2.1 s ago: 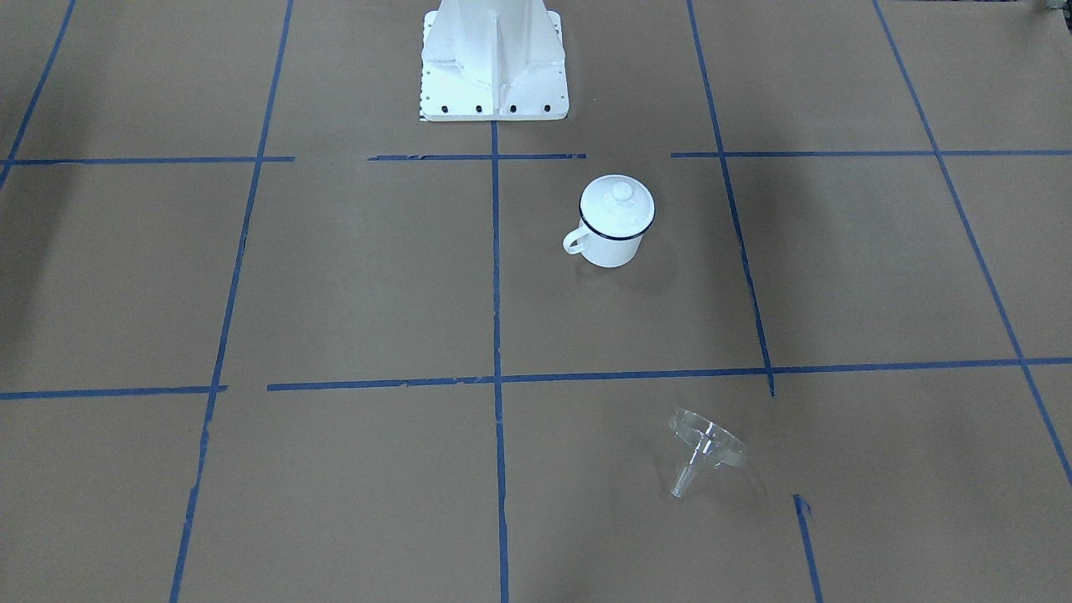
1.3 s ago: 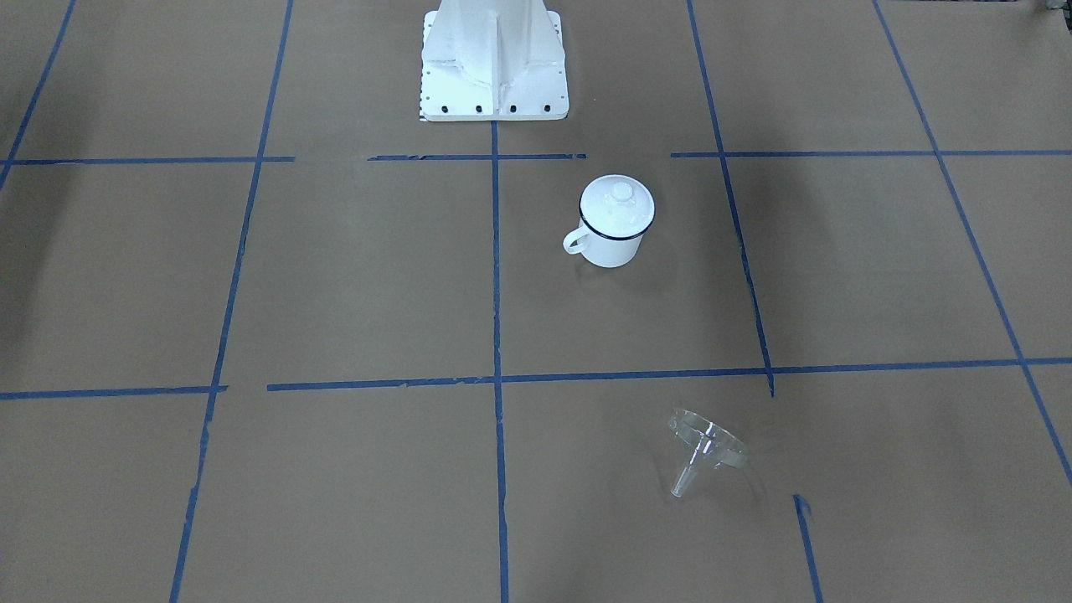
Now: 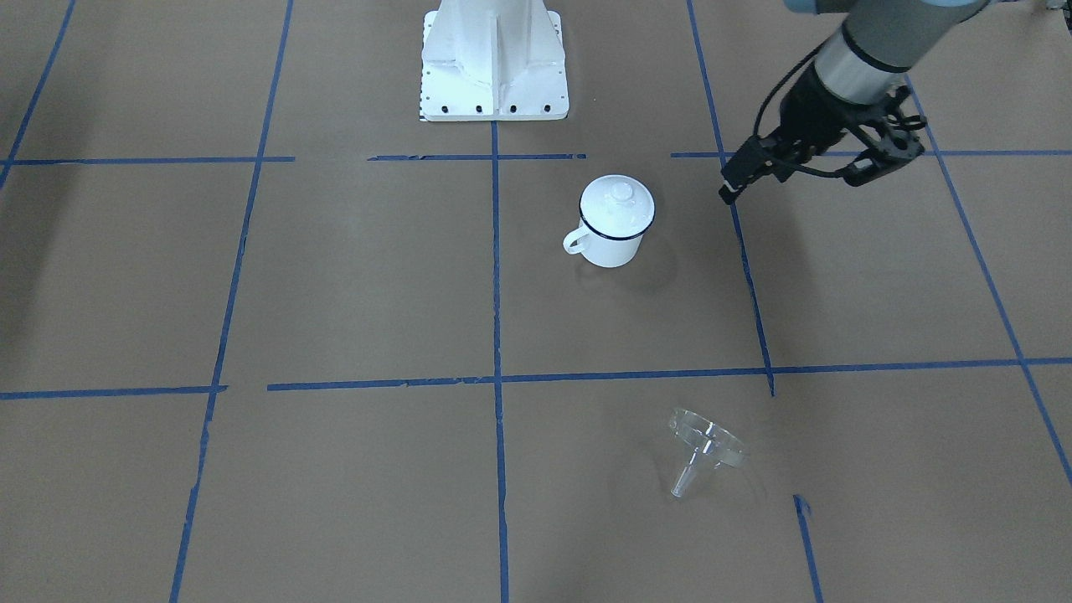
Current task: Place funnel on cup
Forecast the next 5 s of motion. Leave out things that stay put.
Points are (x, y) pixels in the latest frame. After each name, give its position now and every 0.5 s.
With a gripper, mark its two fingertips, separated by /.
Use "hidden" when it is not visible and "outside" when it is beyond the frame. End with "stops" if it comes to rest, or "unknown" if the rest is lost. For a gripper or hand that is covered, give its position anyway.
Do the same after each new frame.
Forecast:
white round lid with knob: (616, 203) (616, 203) (616, 203) (616, 203) (616, 203) (615, 203) (614, 204) (626, 208) (671, 220) (716, 232) (748, 242)
robot's left gripper: (767, 179)/(718, 199) (681, 158)/(632, 185) (649, 172)/(604, 198) (644, 184)/(601, 208) (642, 187)/(600, 211) (639, 186)/(599, 208) (631, 188)/(602, 204) (636, 180)/(617, 190) (723, 169)/(703, 178) (781, 203)/(762, 211) (757, 232)/(740, 241)

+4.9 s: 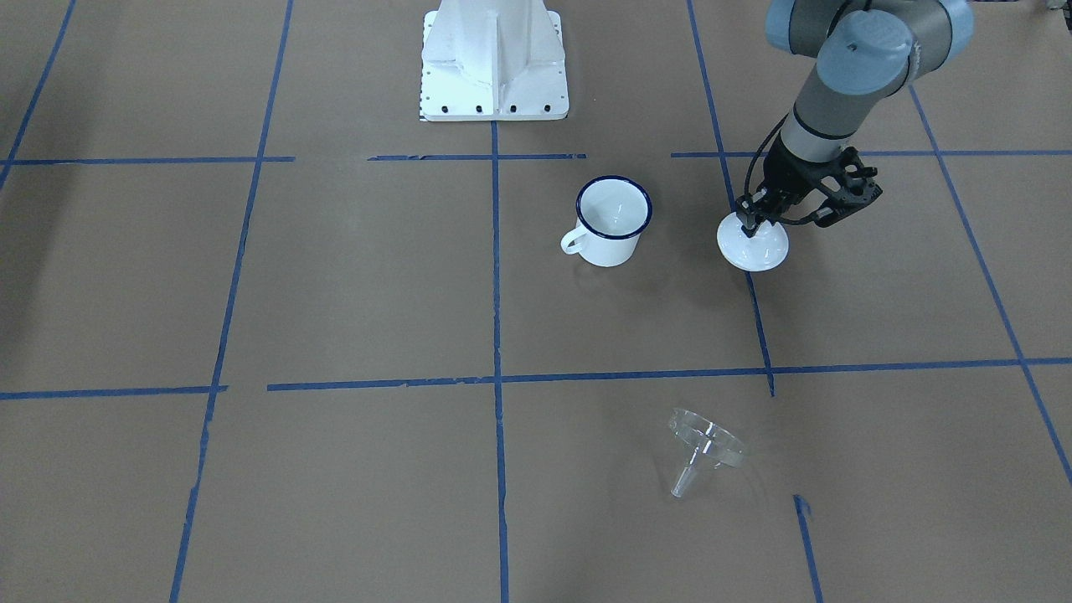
white round lid with knob: (752, 241) (729, 244) (719, 244) (713, 242) stops
robot's left gripper: (764, 226)/(747, 235) (740, 236)/(723, 245) (724, 227)/(708, 235) (742, 211)/(707, 229) (779, 259)/(735, 285) (765, 345)/(751, 378) (740, 398)/(748, 430) (717, 418)/(723, 446) (722, 437)/(729, 460) (718, 449)/(724, 467) (720, 462)/(720, 464)

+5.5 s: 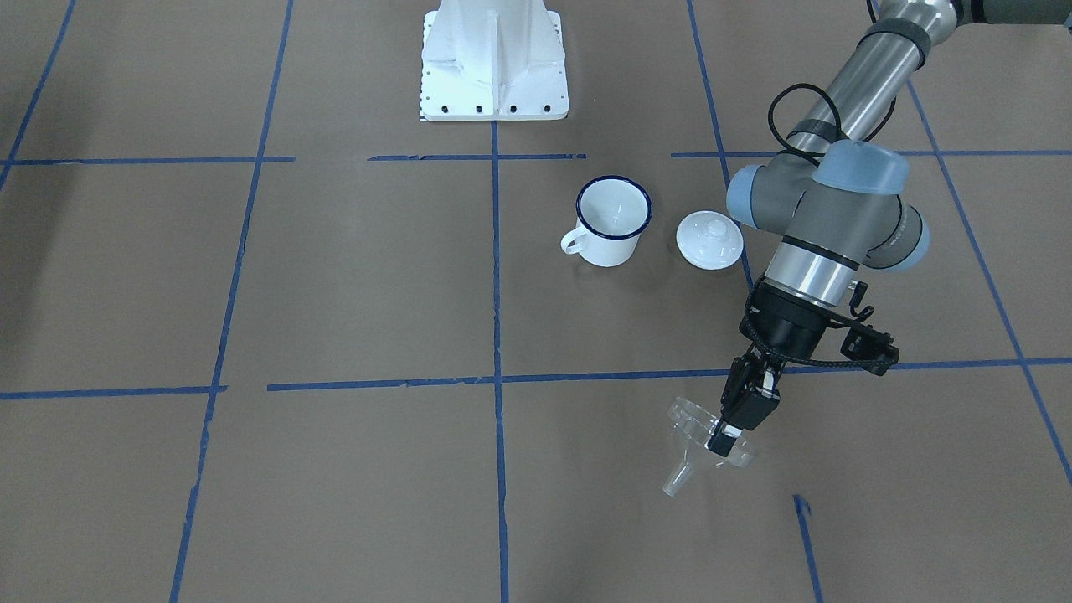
clear plastic funnel: (705, 441) (694, 360) (675, 303) (651, 260) (626, 218) (615, 199) stops
robot's left gripper: (717, 454)/(717, 455) (683, 365)/(682, 366) (693, 275)/(692, 277) (649, 220)/(648, 223) (621, 196)/(620, 198) (615, 213)/(614, 215) (610, 225)/(608, 227) (607, 234)/(606, 236) (603, 231)/(602, 233) (601, 229)/(600, 231) (605, 222)/(596, 236)

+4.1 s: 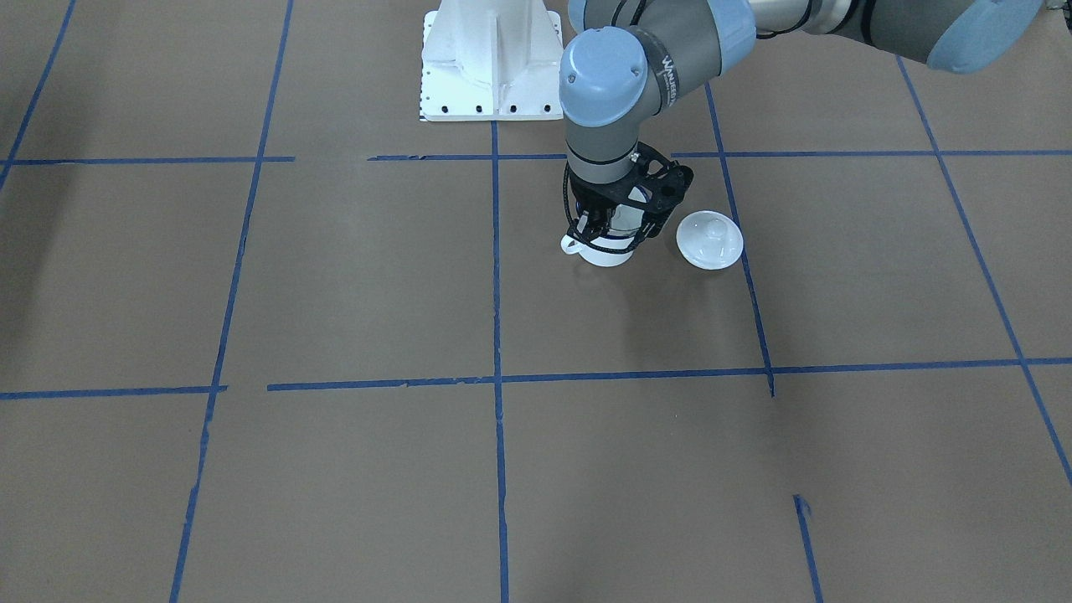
robot's left gripper: (603, 230)/(601, 232) (602, 229)/(600, 231) (606, 220)/(594, 237) (635, 198)/(596, 241) (772, 217)/(714, 247) (999, 263)/(929, 281) outside outside outside outside outside

